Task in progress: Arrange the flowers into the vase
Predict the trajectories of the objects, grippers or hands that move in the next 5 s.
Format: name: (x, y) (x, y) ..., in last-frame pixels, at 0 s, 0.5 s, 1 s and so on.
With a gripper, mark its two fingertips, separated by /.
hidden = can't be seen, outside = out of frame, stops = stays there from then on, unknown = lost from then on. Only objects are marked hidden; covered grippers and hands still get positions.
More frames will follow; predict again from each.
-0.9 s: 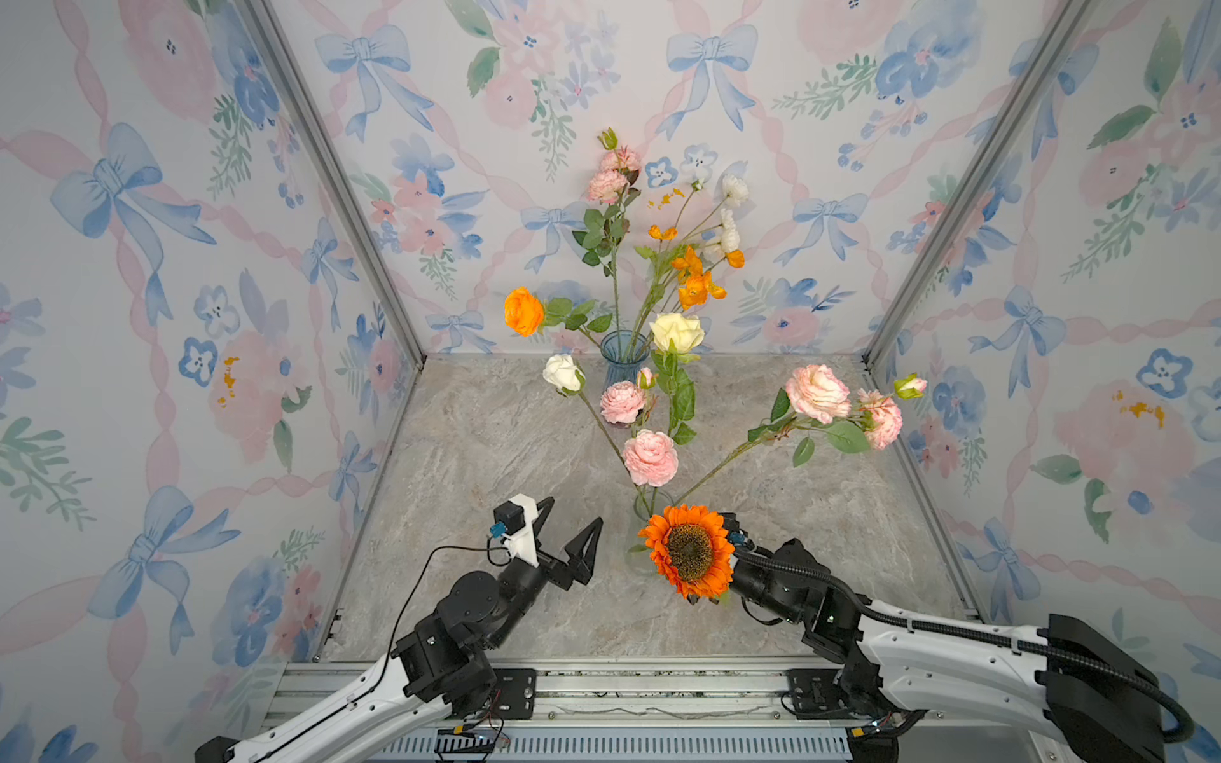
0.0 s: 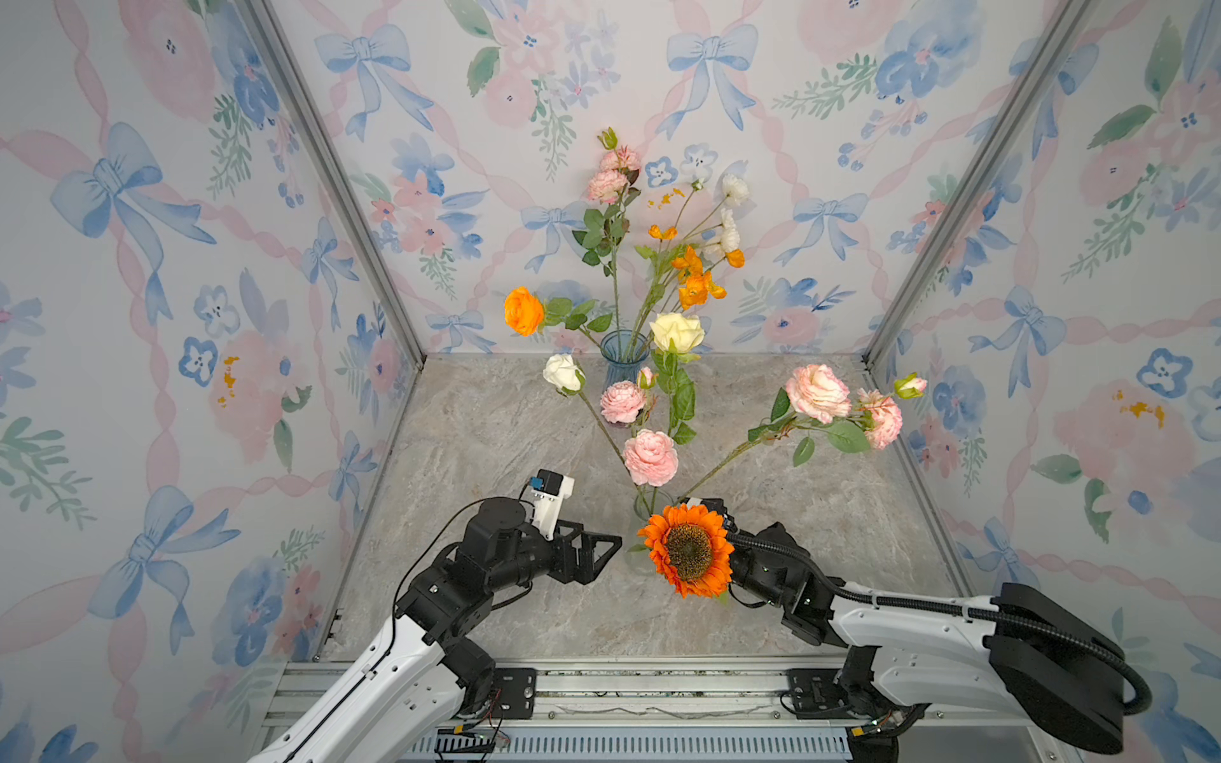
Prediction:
clear glass vase with sunflower and rose bouquet: (710, 458) (710, 458) (710, 458) (714, 458) (756, 454) (859, 446) (895, 404) (892, 350) (901, 319) (887, 311) (855, 311)
robot's left gripper: (583, 528)/(619, 541) (590, 533)/(623, 547) (590, 533)/(623, 547) (589, 533)/(622, 548) (591, 486)/(627, 512) (621, 446)/(657, 474) (673, 400)/(706, 439) (654, 415)/(687, 455) (644, 402)/(678, 440) (635, 397)/(669, 432) (635, 396)/(668, 431)
robot's right gripper: (648, 543)/(679, 500) (630, 526)/(659, 484) (629, 517)/(651, 485) (630, 516)/(651, 487) (664, 524)/(684, 492) (735, 495)/(765, 473) (768, 447)/(802, 435) (768, 385)/(802, 376) (788, 341)/(820, 339) (771, 339)/(801, 338) (745, 344)/(774, 341)

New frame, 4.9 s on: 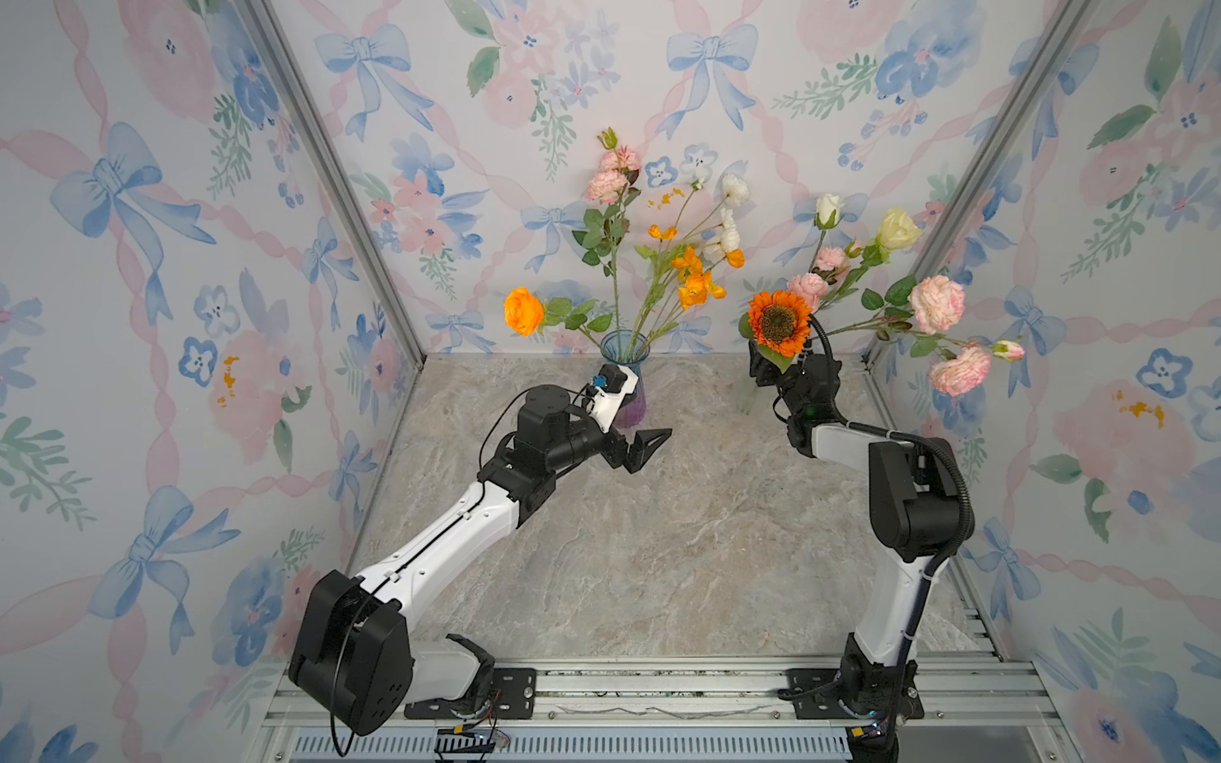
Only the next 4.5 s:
clear glass vase with sunflower and rose bouquet: (858, 311) (843, 311) (828, 311) (816, 311) stops
robot's left gripper: (635, 396)/(668, 431) (634, 396)/(667, 430) (634, 395)/(667, 429) (634, 395)/(667, 429) (634, 395)/(667, 429) (630, 390)/(664, 423) (589, 393)/(635, 413) (458, 496)/(509, 486) (443, 480)/(493, 467) (471, 461)/(520, 457)
robot's right gripper: (750, 340)/(779, 336) (728, 349)/(756, 344) (729, 349)/(758, 345) (725, 344)/(766, 337) (721, 394)/(763, 386) (711, 447)/(757, 435) (772, 474)/(823, 476) (806, 472)/(856, 481) (782, 472)/(826, 473) (780, 459)/(824, 458)

